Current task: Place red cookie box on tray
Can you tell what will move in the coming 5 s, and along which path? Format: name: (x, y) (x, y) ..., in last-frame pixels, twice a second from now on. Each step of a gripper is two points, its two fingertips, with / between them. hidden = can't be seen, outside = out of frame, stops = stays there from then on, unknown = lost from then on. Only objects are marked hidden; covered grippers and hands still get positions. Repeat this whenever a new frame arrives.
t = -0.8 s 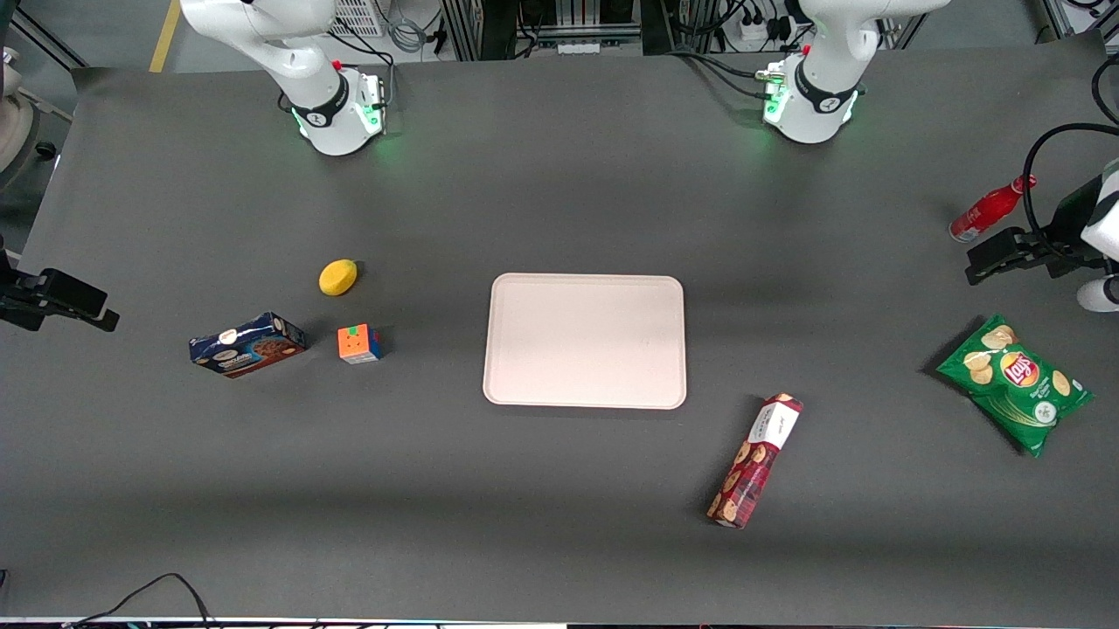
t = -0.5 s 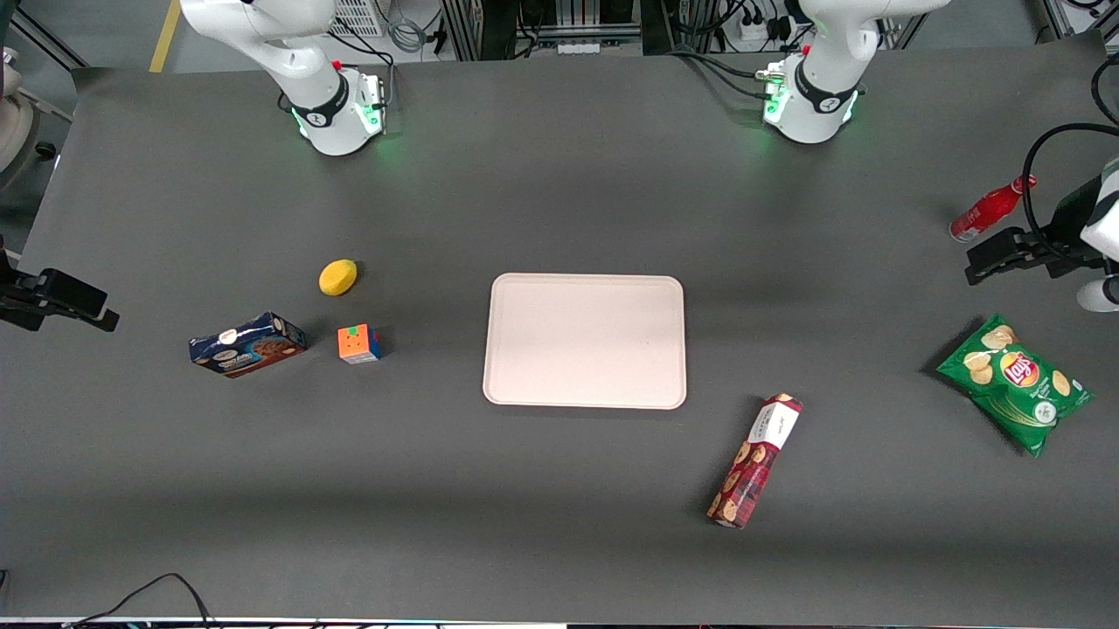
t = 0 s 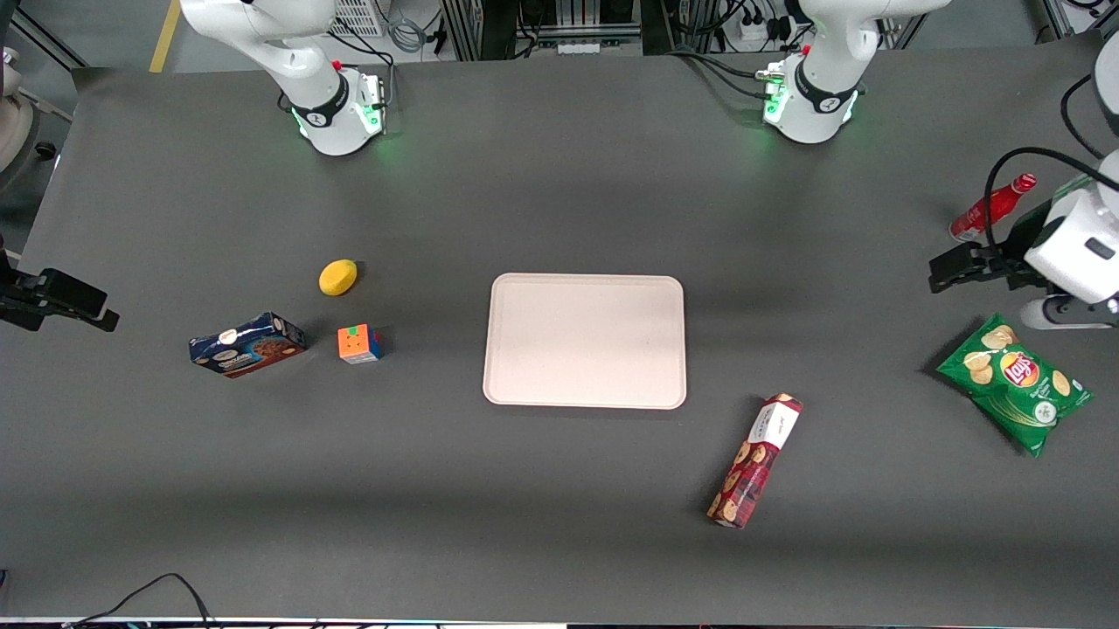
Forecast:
red cookie box: (755, 461) (755, 461) (755, 461) (755, 461) (755, 461) (754, 460) (754, 460) (769, 445) (749, 409) (685, 372) (671, 354)
gripper: (935, 286)/(1006, 283) (846, 325)/(911, 332) (790, 390)/(849, 405) (750, 424)/(801, 442) (756, 443)/(805, 464) (743, 444)/(790, 466) (751, 453)/(765, 459) (766, 448)/(773, 451) (774, 404)/(782, 406) (676, 368)/(683, 369) (659, 351)/(666, 351)

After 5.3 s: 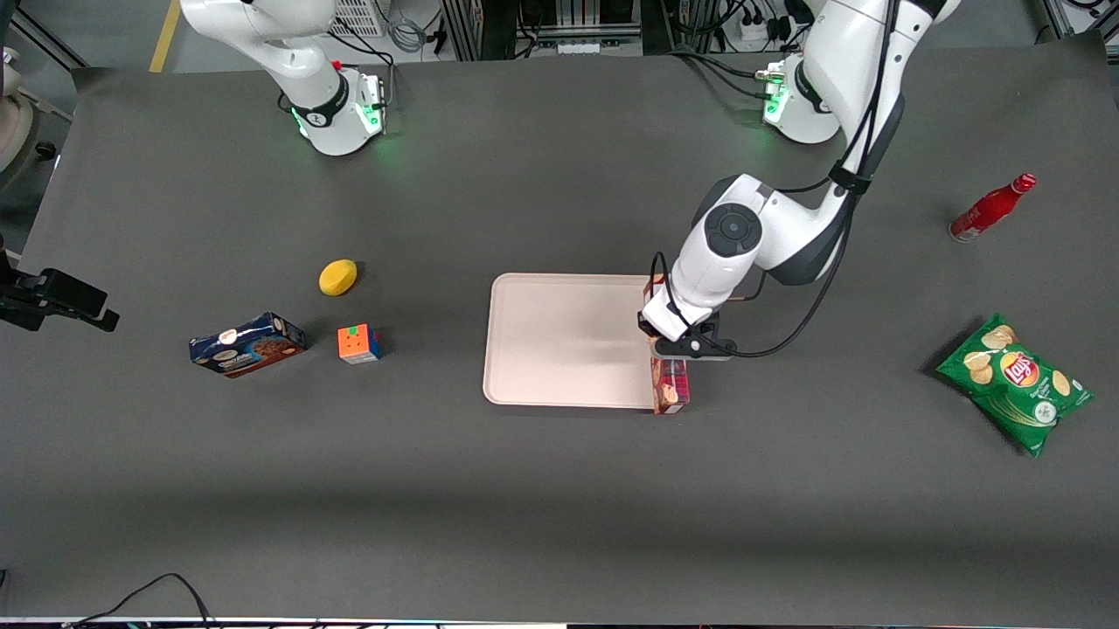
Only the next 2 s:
gripper: (661, 341)/(668, 341) (660, 331)/(667, 331) (657, 331)/(671, 331) (659, 344)/(709, 343) (771, 349)/(835, 350)

